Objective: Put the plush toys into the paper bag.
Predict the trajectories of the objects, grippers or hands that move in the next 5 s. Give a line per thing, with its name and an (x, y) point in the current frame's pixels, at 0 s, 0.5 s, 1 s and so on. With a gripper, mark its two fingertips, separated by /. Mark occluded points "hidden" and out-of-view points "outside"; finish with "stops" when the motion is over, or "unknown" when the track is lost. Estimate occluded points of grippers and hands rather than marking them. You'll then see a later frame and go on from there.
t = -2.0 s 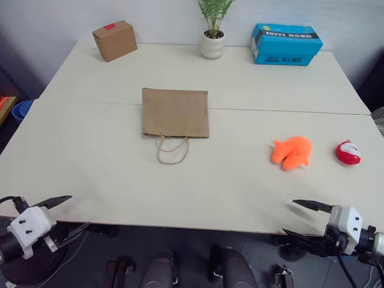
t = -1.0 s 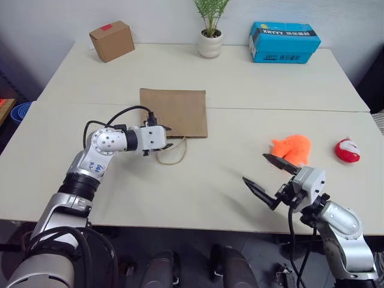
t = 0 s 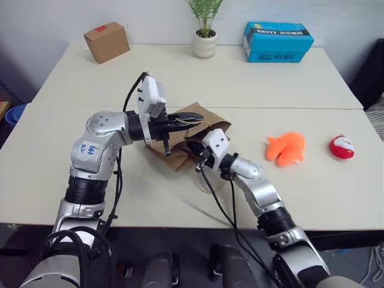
brown paper bag: (185, 137) (175, 133) (173, 144) (177, 145) (175, 145) (172, 145) (169, 145) (166, 146) (168, 148) (169, 151) (170, 151)
orange plush toy: (288, 149) (288, 149) (288, 149) (288, 149) (288, 149) (258, 151) (208, 159) (178, 151) (180, 152) (182, 154) (183, 155)
red and white plush toy: (342, 148) (342, 148) (342, 148) (342, 148) (342, 148) (342, 148) (342, 148) (342, 148) (342, 148) (342, 148) (304, 150)
left gripper: (204, 116)/(203, 119) (191, 65)/(192, 68) (202, 91)/(203, 94) (199, 106)/(199, 109) (192, 115)/(193, 118) (190, 114)/(190, 116) (194, 112)/(194, 115) (203, 112)/(203, 114) (199, 112)/(200, 115) (196, 112)/(197, 115) (197, 112)/(197, 115)
right gripper: (190, 142)/(187, 144) (183, 153)/(181, 155) (187, 157)/(184, 164) (307, 178)/(281, 195) (314, 146)/(289, 154) (259, 149)/(256, 152) (210, 156)/(207, 160) (178, 146)/(175, 151) (275, 165)/(257, 171) (373, 184)/(340, 191) (324, 164)/(300, 170)

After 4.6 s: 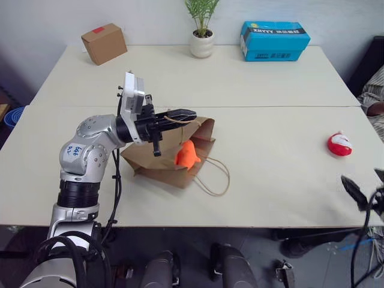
brown paper bag: (169, 151) (170, 151) (171, 151) (170, 150) (161, 142) (156, 141) (153, 146) (158, 145) (163, 144) (183, 136) (192, 134)
orange plush toy: (182, 154) (183, 155) (183, 157) (182, 157) (176, 150) (169, 149) (161, 152) (161, 151) (163, 152) (178, 148) (186, 144)
red and white plush toy: (342, 148) (294, 150) (246, 153) (205, 153) (191, 142) (179, 142) (172, 146) (174, 145) (179, 145) (199, 139) (204, 134)
left gripper: (196, 112)/(197, 115) (197, 111)/(197, 114) (197, 110)/(197, 113) (197, 110)/(197, 113) (194, 112)/(194, 115) (188, 105)/(189, 108) (180, 95)/(181, 98) (177, 97)/(177, 100) (178, 95)/(179, 98) (180, 83)/(181, 87) (178, 85)/(183, 94)
right gripper: (374, 169)/(341, 175) (311, 163)/(289, 168) (248, 157)/(237, 161) (196, 149)/(193, 154) (185, 137)/(182, 142) (172, 135)/(170, 142) (171, 141)/(168, 152) (205, 151)/(196, 162) (207, 150)/(204, 153) (222, 131)/(221, 133) (231, 132)/(230, 138)

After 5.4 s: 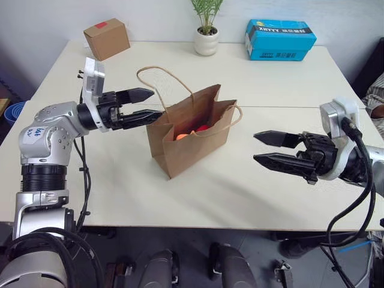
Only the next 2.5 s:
brown paper bag: (191, 133) (194, 133) (202, 139) (216, 149) (220, 174) (215, 178)
left gripper: (154, 92)/(164, 112) (153, 121)/(165, 143) (173, 134)/(182, 149) (190, 141)/(195, 147) (186, 156)/(188, 165) (163, 148)/(164, 170)
right gripper: (253, 136)/(253, 157) (268, 150)/(260, 182) (279, 155)/(268, 190) (296, 158)/(280, 194) (312, 161)/(295, 197) (312, 159)/(296, 195)

